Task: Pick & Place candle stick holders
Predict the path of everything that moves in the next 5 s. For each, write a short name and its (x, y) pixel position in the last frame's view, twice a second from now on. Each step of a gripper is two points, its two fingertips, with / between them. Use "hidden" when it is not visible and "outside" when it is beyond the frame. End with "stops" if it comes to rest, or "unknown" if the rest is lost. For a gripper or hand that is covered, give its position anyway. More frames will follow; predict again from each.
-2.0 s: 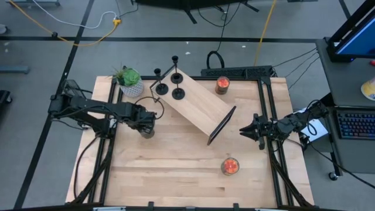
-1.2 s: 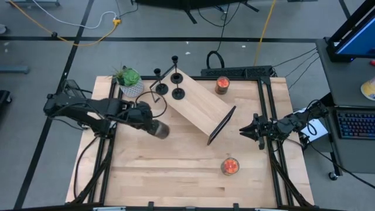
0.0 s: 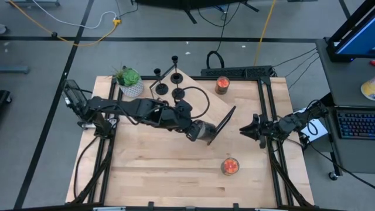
dark can with silver lid: (205, 131) (207, 126) (207, 123) (207, 123) (207, 123) (207, 123) (206, 122) (204, 120) (203, 119) (204, 115) (207, 109)
robot's left gripper: (195, 123)/(195, 123) (197, 119)/(197, 119) (197, 115)/(197, 115) (197, 116)/(197, 116) (197, 116)/(197, 116) (197, 116)/(197, 116) (196, 115)/(196, 115) (196, 114)/(196, 114) (198, 114)/(198, 114) (198, 113)/(198, 114) (194, 109)/(199, 112)
robot's right gripper: (241, 132)/(240, 130) (245, 120)/(244, 118) (246, 114)/(246, 112) (243, 122)/(243, 116) (225, 130)/(227, 115) (210, 132)/(213, 115) (204, 130)/(206, 113) (200, 129)/(201, 112) (196, 127)/(198, 111) (197, 125)/(199, 110) (204, 117)/(209, 103)

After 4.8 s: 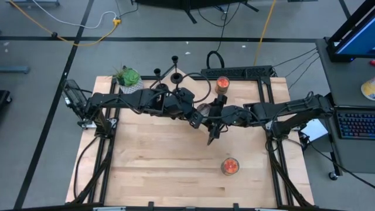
dark can with silver lid: (205, 111) (210, 104) (211, 102) (212, 101) (215, 103) stops
robot's left gripper: (196, 110)/(200, 113) (192, 111)/(197, 116) (185, 114)/(191, 119) (185, 115)/(190, 120) (184, 115)/(190, 120) (185, 115)/(190, 120) (185, 115)/(190, 120) (184, 114)/(190, 119) stops
robot's right gripper: (200, 121)/(204, 106) (206, 111)/(212, 99) (203, 110)/(208, 99) (207, 110)/(213, 99) (210, 111)/(216, 100) (211, 111)/(216, 100) (211, 112)/(217, 99) (213, 111)/(219, 98) (219, 110)/(225, 97) (226, 113)/(230, 99) (226, 113)/(231, 100)

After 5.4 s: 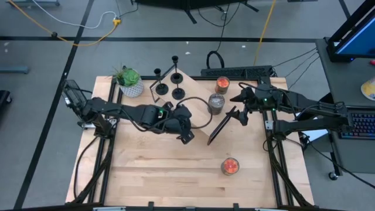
robot's left gripper: (185, 116)/(190, 123) (184, 121)/(189, 126) (183, 125)/(187, 131) (183, 126)/(187, 131) (183, 125)/(187, 131) (183, 125)/(187, 131) (183, 125)/(187, 131) (183, 126)/(187, 132) (182, 128)/(186, 134) (181, 133)/(185, 139) (181, 133)/(185, 139)
robot's right gripper: (226, 113)/(230, 101) (221, 108)/(222, 103) (216, 102)/(216, 102) (219, 102)/(219, 102) (218, 102)/(218, 102) (227, 107)/(227, 107) (248, 136)/(248, 136) (248, 144)/(250, 139) (241, 153)/(246, 146) (236, 162)/(240, 156) (235, 162)/(239, 156)

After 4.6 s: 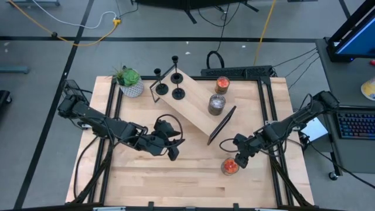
can with red-orange top: (230, 166) (230, 166) (230, 166) (230, 166) (231, 166) (231, 166) (232, 165) (228, 165) (216, 159) (212, 125) (206, 118)
robot's right gripper: (236, 162)/(241, 155) (235, 162)/(239, 156) (235, 162)/(240, 156) (235, 163)/(239, 156) (235, 162)/(240, 156) (236, 161)/(241, 156) (237, 160)/(238, 158) (234, 159)/(234, 159) (221, 150)/(221, 150) (219, 116)/(219, 116) (211, 108)/(211, 108)

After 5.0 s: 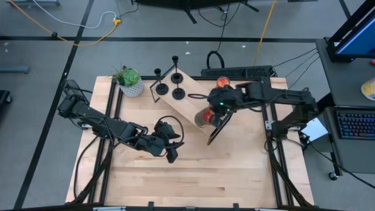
robot's left gripper: (181, 136)/(184, 143) (180, 133)/(184, 140) (180, 133)/(184, 140) (180, 134)/(183, 141) (179, 129)/(183, 137) (179, 130)/(182, 137) (162, 118)/(164, 124) (157, 113)/(160, 120) stops
robot's right gripper: (211, 108)/(211, 108) (211, 109)/(211, 109) (211, 109)/(211, 109) (207, 108)/(207, 107) (222, 90)/(222, 90) (237, 71)/(238, 70) (236, 70)/(240, 68) (232, 74)/(239, 72) (228, 78)/(235, 75) (225, 77)/(231, 75) (226, 81)/(230, 80)

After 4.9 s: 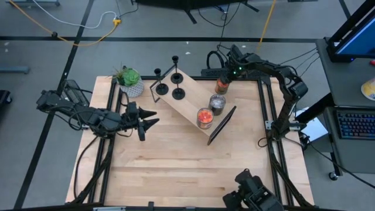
can with red-orange top: (222, 86) (222, 85) (225, 82) (233, 69) (221, 66) (202, 82) (197, 94) (199, 99) (200, 100) (199, 102) (199, 104)
robot's right gripper: (226, 81)/(231, 79) (229, 80)/(229, 79) (232, 76)/(232, 76) (241, 64)/(241, 64) (233, 56)/(233, 56) (209, 73)/(209, 73) (202, 85)/(202, 85) (202, 90)/(202, 90) (203, 91)/(203, 91) (202, 92)/(202, 92) (200, 95)/(200, 94)

